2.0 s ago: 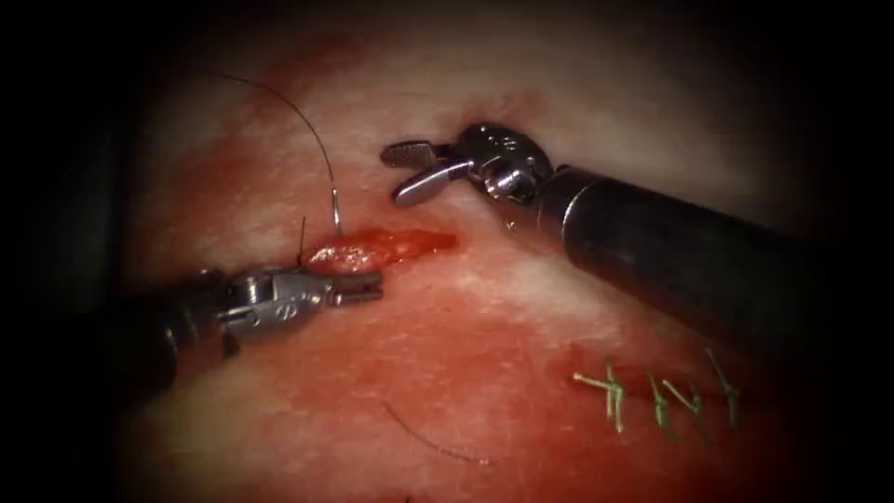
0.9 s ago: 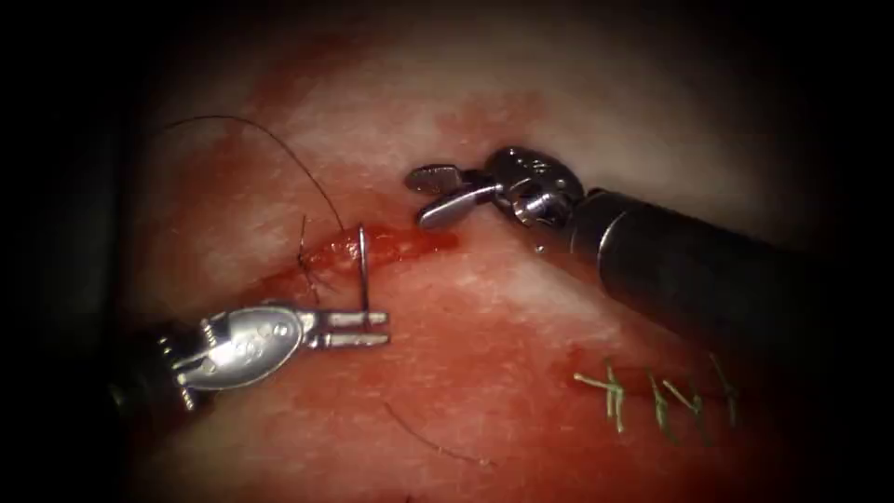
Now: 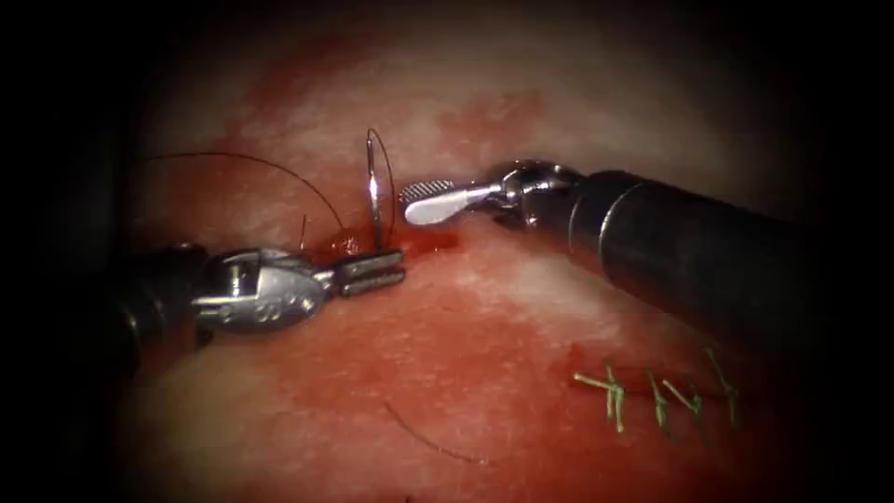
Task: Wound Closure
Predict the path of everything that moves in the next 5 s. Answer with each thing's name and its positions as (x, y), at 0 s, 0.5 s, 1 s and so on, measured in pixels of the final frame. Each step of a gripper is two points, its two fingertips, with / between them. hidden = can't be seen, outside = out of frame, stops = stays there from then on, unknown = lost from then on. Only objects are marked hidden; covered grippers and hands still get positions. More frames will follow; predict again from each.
curved suture needle: (374, 204) (379, 211) (383, 216) (382, 218) (381, 220) (382, 238) (389, 251) (391, 249) (390, 247) (377, 238) (353, 224)
black suture thread: (299, 182) (300, 182) (300, 182) (300, 181) (298, 179) (298, 183) (300, 187) (300, 186) (295, 187) (288, 191) (279, 196)
left gripper: (401, 257)/(405, 275) (407, 264)/(411, 282) (411, 267)/(415, 287) (408, 268)/(414, 314) (401, 266)/(411, 378) (355, 283)/(359, 345) (339, 278)/(339, 290) (357, 271)/(355, 283) (366, 261)/(363, 271) (353, 256)/(351, 264) (334, 275)/(330, 282)
right gripper: (400, 196)/(407, 217) (395, 202)/(401, 224) (372, 203)/(375, 221) (355, 196)/(356, 210) (348, 183)/(348, 195) (344, 187)/(344, 200) (351, 197)/(351, 215) (354, 193)/(355, 212) (351, 191)/(352, 210) (338, 180)/(339, 200) (319, 161)/(321, 180)

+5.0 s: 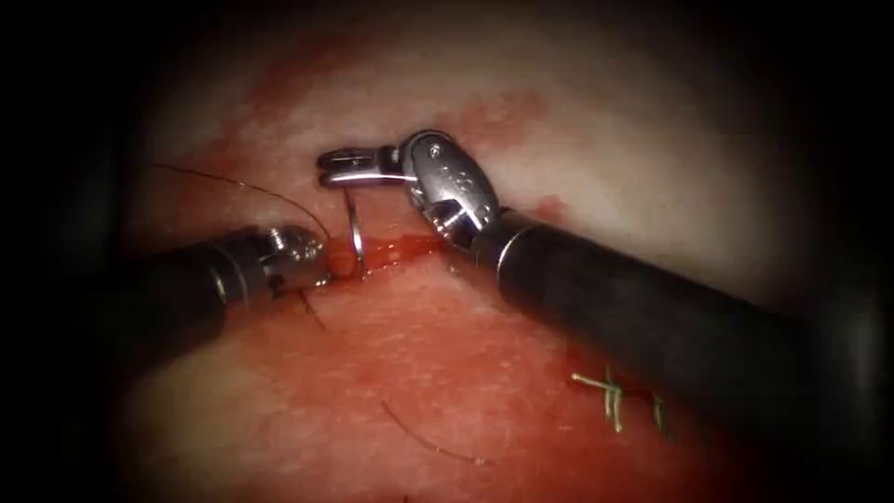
curved suture needle: (353, 224) (348, 234) (348, 244) (350, 253) (351, 257) (351, 257) (350, 256) (347, 257) (348, 257) stops
left gripper: (334, 275)/(330, 282) (337, 289)/(332, 296) (339, 294)/(333, 302) (339, 295)/(334, 305) (344, 311)/(340, 321) (371, 328)/(368, 339) (373, 330)/(369, 341) (363, 343)/(358, 353) (360, 340)/(355, 350) stops
right gripper: (319, 161)/(321, 180) (313, 168)/(314, 187) (315, 182)/(316, 201) (318, 198)/(321, 217) (317, 205)/(320, 225) (318, 202)/(321, 222) (316, 201)/(319, 220) (311, 203)/(314, 224) (311, 200)/(313, 221) stops

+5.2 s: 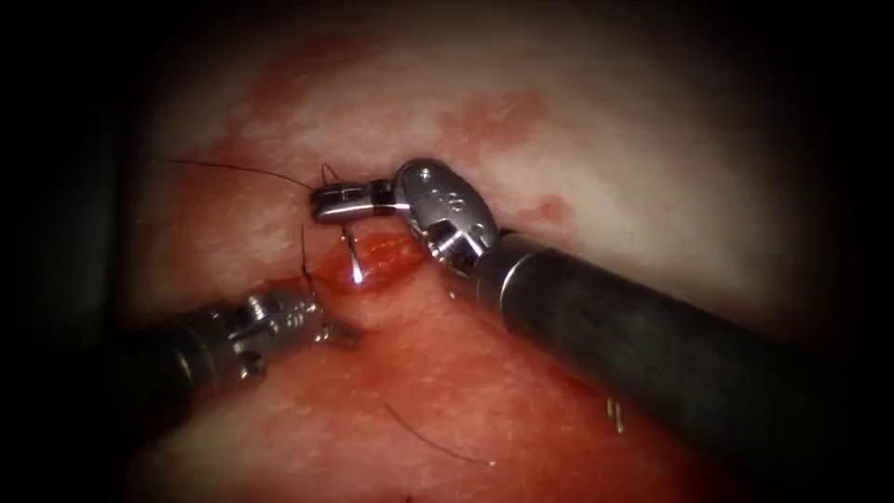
curved suture needle: (353, 257) (359, 257) (363, 263) (363, 277) (360, 279) (359, 267) (358, 264) (363, 279) (376, 321) (367, 309) (350, 257)
black suture thread: (272, 180) (274, 179) (279, 177) (287, 181) (289, 182) (289, 179) (290, 177) (291, 176) (294, 184) (299, 187) (300, 189)
left gripper: (362, 333)/(356, 345) (370, 337)/(366, 348) (366, 342)/(360, 352) (364, 337)/(358, 349) (359, 329)/(355, 341) (358, 300)/(361, 330) (379, 279)/(386, 321) (398, 310)/(401, 329) (406, 344)/(406, 361) (386, 340)/(386, 362) (365, 307)/(367, 332)
right gripper: (311, 197)/(314, 214) (316, 200)/(317, 215) (323, 210)/(323, 225) (330, 243)/(330, 254) (339, 231)/(343, 245) (362, 184)/(373, 206) (376, 178)/(388, 203) (377, 182)/(388, 207) (379, 185)/(389, 212) (383, 203)/(393, 246) (376, 239)/(389, 298)

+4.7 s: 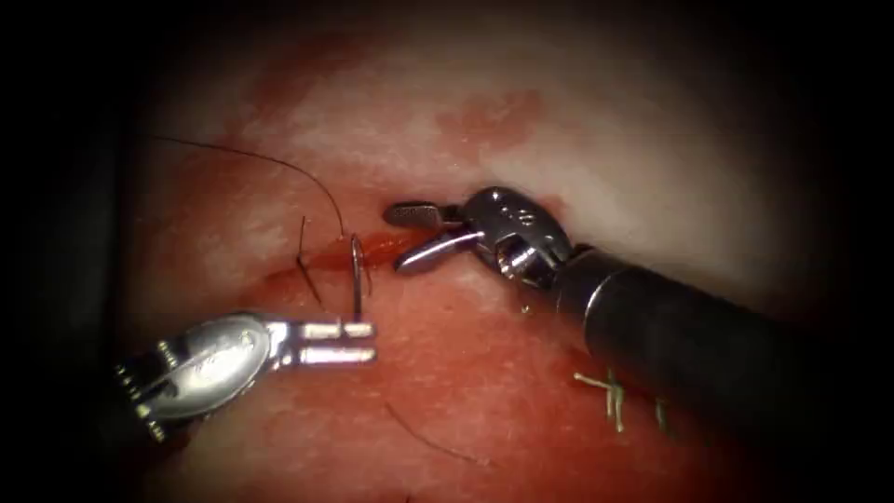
curved suture needle: (356, 289) (346, 235) (264, 156) (214, 151) (222, 166) (231, 182) (225, 192) (197, 191) (186, 189) stops
black suture thread: (300, 189) (300, 189) (292, 152) (261, 175) (279, 195) (297, 216) (344, 213) (395, 188) (381, 185) (370, 200) (381, 155)
left gripper: (373, 330)/(374, 355) (359, 292)/(362, 317) (281, 222)/(289, 250) (229, 225)/(239, 254) (237, 241)/(246, 269) (245, 257)/(254, 284) (238, 265)/(247, 292) (209, 262)/(217, 290) (197, 259)/(205, 287) stops
right gripper: (386, 214)/(395, 268) (370, 256)/(386, 317) (366, 256)/(379, 317) (359, 275)/(373, 334) (358, 319)/(368, 359) (358, 363)/(363, 384) (370, 355)/(377, 388) (381, 290)/(392, 357) (372, 329)/(378, 366) (363, 424)/(366, 438) (384, 331)/(398, 391)

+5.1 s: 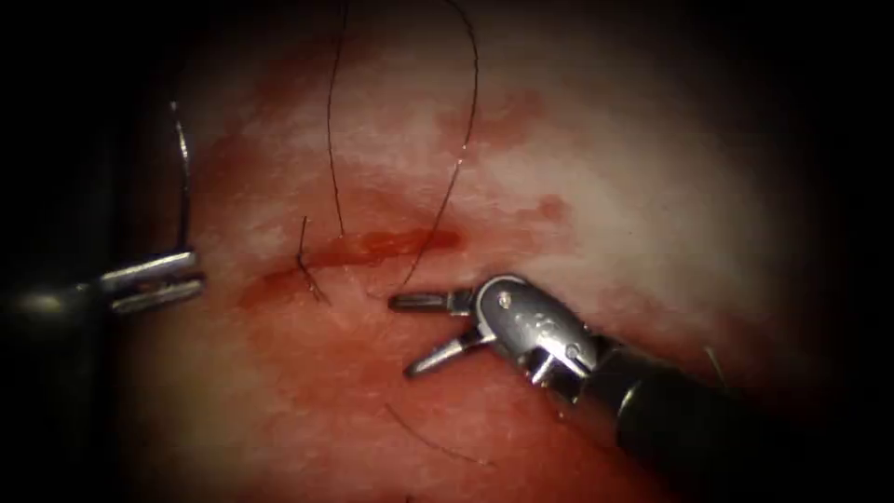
black suture thread: (384, 141) (370, 138) (375, 184) (401, 194) (330, 180) (303, 183) (285, 237) (278, 285) (282, 279) (279, 285) (286, 295)
right gripper: (390, 302)/(407, 373) (335, 299)/(337, 312) (348, 404)/(351, 418) (365, 395)/(385, 462) (383, 296)/(396, 366) (354, 280)/(360, 337) (368, 370)/(370, 383) (362, 471)/(366, 486) (407, 291)/(418, 365) (337, 289)/(337, 326) (366, 352)/(367, 365)

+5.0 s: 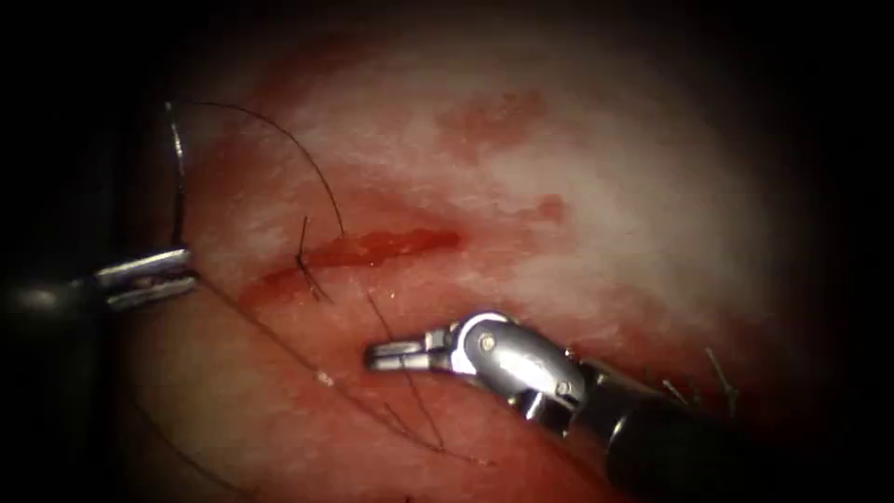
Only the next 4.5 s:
black suture thread: (286, 295) (283, 298) (287, 301) (292, 301) (295, 293) (295, 279) (296, 279) (296, 280) (296, 282) (324, 279)
right gripper: (366, 352)/(367, 365) (383, 435)/(387, 450) (374, 313)/(383, 372) (363, 302)/(368, 339) (364, 373)/(365, 386) (376, 452)/(381, 474) (378, 315)/(387, 379) (372, 281)/(377, 344) (374, 323)/(376, 345) (380, 387)/(381, 401)

